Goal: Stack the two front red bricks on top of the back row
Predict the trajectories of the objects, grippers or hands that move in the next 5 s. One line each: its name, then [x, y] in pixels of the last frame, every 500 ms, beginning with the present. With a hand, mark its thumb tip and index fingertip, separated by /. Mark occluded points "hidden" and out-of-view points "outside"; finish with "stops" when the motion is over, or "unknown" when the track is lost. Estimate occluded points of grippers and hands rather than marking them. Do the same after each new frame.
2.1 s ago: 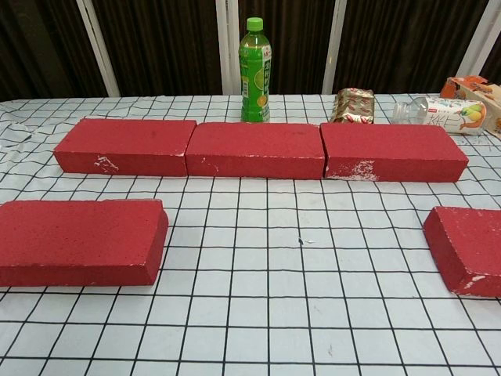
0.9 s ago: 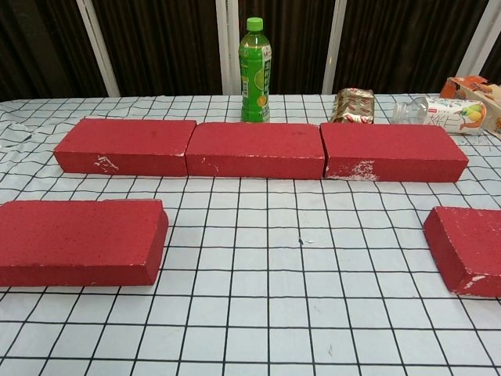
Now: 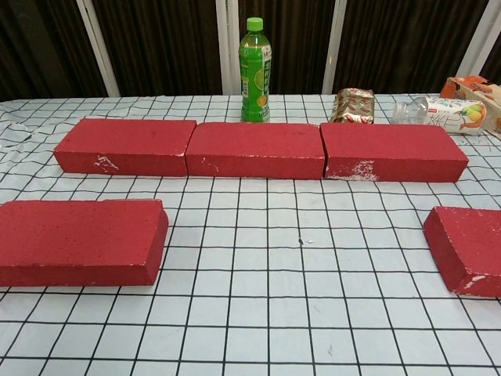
red brick with chipped edges: [499, 252] [499, 252] [499, 252] [499, 247] [499, 243] [499, 205] [440, 148] [341, 100] [312, 111] [310, 116] [311, 121]
right robot hand: outside [499, 270]/[499, 190] [499, 282]/[489, 201] [499, 278]/[486, 201] [499, 272]/[487, 204] [499, 236]/[469, 167] [448, 167]/[402, 114] [334, 110]/[310, 70] [306, 123]/[287, 83] [305, 128]/[286, 90] [305, 132]/[286, 95]

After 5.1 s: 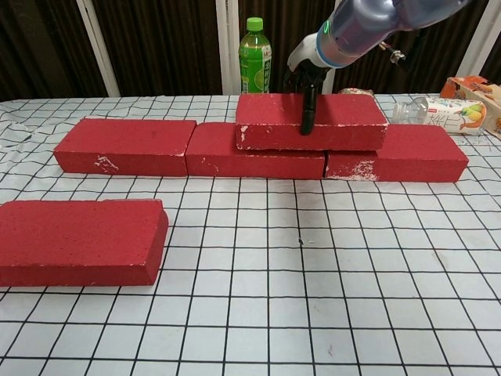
right robot hand: [305, 132]/[287, 96] [307, 139]/[289, 102] [308, 140]/[290, 103] [306, 139]/[288, 103] [307, 138]/[288, 101] [307, 135]/[287, 94] [333, 96]/[308, 49] outside outside outside outside

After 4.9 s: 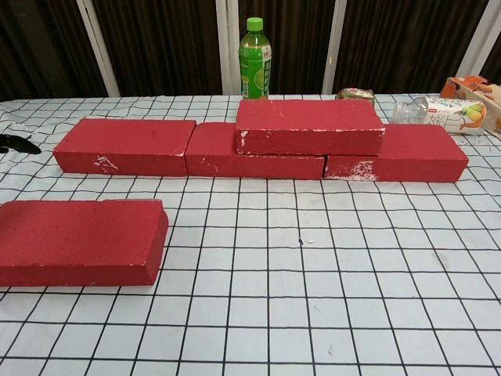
red brick: [70, 243] [70, 243] [70, 243] [70, 243] [70, 243] [69, 242] [70, 225] [67, 134] [99, 89] [139, 110] [156, 115]
left robot hand: [0, 227]/[39, 152] [24, 253]/[78, 172] [31, 263]/[89, 183] [36, 272]/[95, 193] [39, 273]/[98, 197] [37, 273]/[97, 197] [40, 255]/[94, 184] [38, 157]/[85, 94] [82, 104]/[113, 55] [123, 125]/[150, 80] [139, 128]/[168, 84]

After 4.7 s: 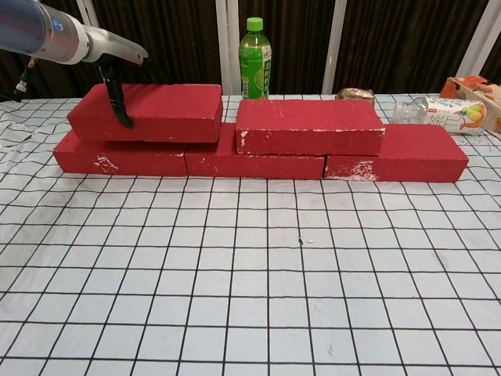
red brick: [147, 113] [162, 117] [164, 117] [166, 119] [168, 121] stops
left robot hand: [130, 127]/[158, 82] [146, 129]/[174, 85] [149, 131]/[177, 88] [151, 133]/[181, 90] [153, 134]/[184, 92] [153, 137]/[186, 95] [152, 137]/[184, 96] [152, 136]/[186, 93] [153, 133]/[183, 84] [114, 117]/[147, 67] [40, 118]/[71, 68]

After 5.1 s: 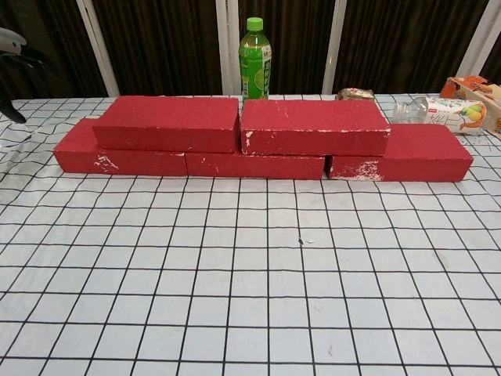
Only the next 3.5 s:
left robot hand: [23, 121]/[53, 70] [49, 145]/[85, 102] [61, 152]/[98, 110] [74, 155]/[107, 112] [72, 153]/[106, 111] [51, 144]/[82, 114] outside outside

